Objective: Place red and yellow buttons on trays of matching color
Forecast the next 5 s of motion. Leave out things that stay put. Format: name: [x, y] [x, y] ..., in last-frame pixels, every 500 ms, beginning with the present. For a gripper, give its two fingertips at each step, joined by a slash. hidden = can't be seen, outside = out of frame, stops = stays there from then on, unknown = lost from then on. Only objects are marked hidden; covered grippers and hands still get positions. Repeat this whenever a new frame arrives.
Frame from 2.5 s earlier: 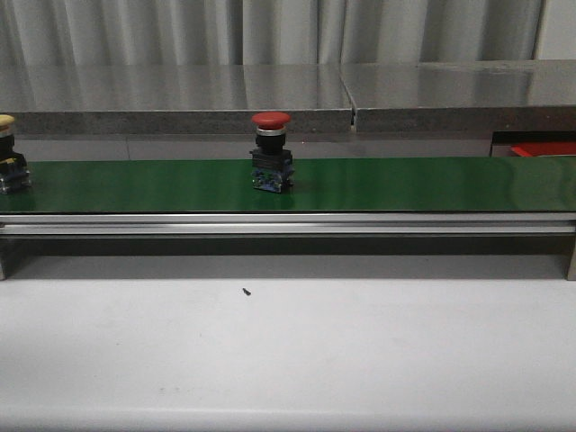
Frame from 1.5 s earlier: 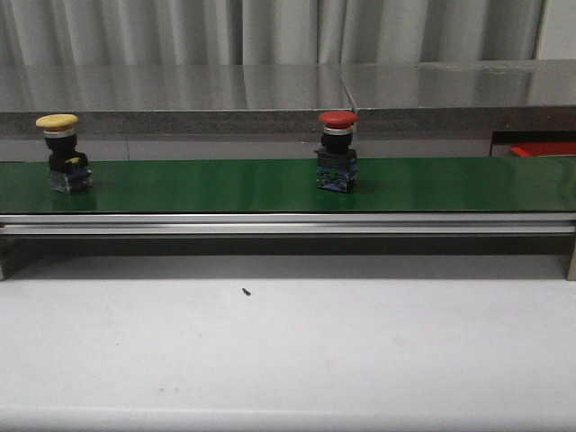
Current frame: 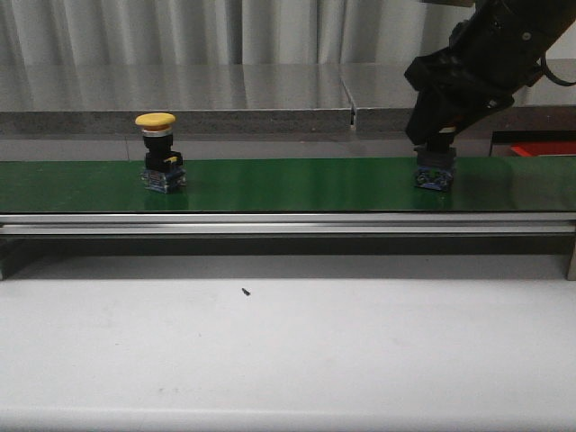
red push button: [437, 150] [533, 87] hidden hidden hidden hidden hidden hidden hidden hidden hidden
yellow push button: [161, 153] [193, 152] [226, 152] [260, 152] [289, 151] [321, 151] [349, 151] [384, 151] [419, 150] [454, 150] [474, 150]
robot's right gripper: [417, 133]/[442, 132] [509, 53]/[535, 56] outside outside outside outside outside outside [497, 114]/[537, 113] [462, 124]/[500, 120] [458, 136]/[482, 134]

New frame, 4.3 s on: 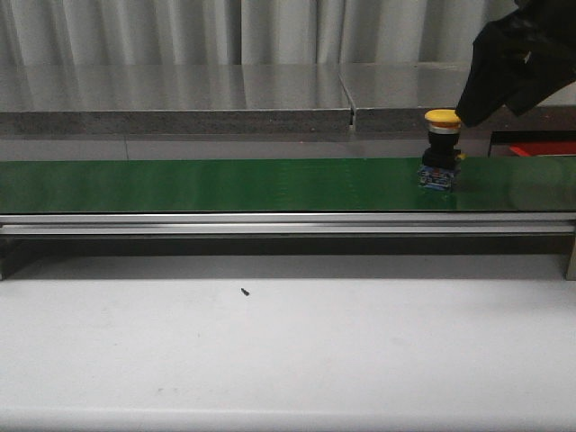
yellow push button: [441, 150] [474, 150] hidden hidden hidden hidden hidden hidden hidden hidden hidden
robot's right gripper: [472, 114]/[511, 110] [453, 136]/[484, 132] [512, 81]/[538, 82] outside outside outside outside outside outside stops

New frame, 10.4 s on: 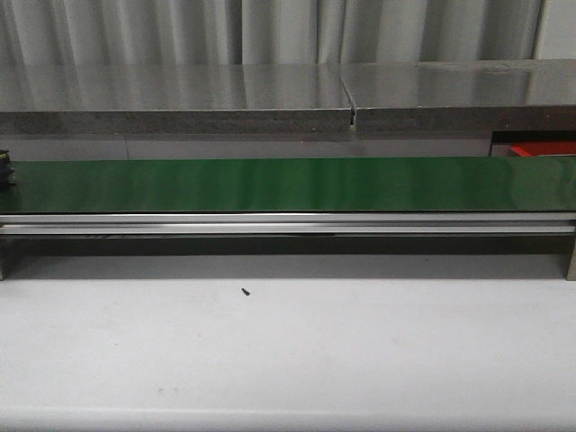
red push button: [4, 166] [20, 153] [51, 153] [82, 152] [116, 152] [152, 152] [185, 151] [217, 151] [251, 151] [285, 151] [320, 151]

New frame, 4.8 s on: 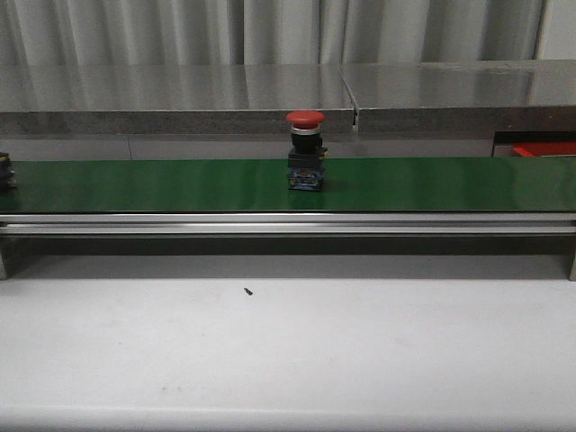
red push button: [306, 151] [341, 150] [371, 150] [405, 149] [438, 149] [475, 144] [512, 117] hidden hidden hidden hidden
yellow push button: [4, 169] [20, 156] [47, 155] [78, 155] [110, 155] [145, 154] [180, 154] [212, 154] [244, 154] [277, 153] [310, 153]
robot's right gripper: outside outside outside outside [568, 76]/outside [464, 121]/[511, 122] [494, 104]/[520, 104] outside outside outside outside

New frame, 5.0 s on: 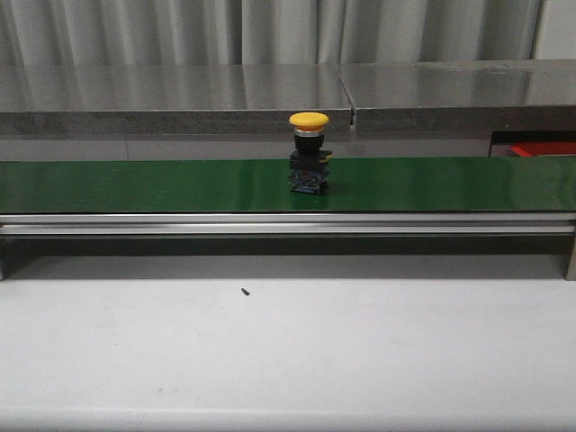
yellow push button: [310, 153] [340, 153] [373, 152] [409, 152] [454, 138] [513, 104] [573, 83] hidden hidden hidden hidden
robot's right gripper: outside outside [574, 110]/outside [481, 122]/[515, 114] [441, 122]/[474, 114] [452, 121]/[472, 120] outside outside outside outside outside

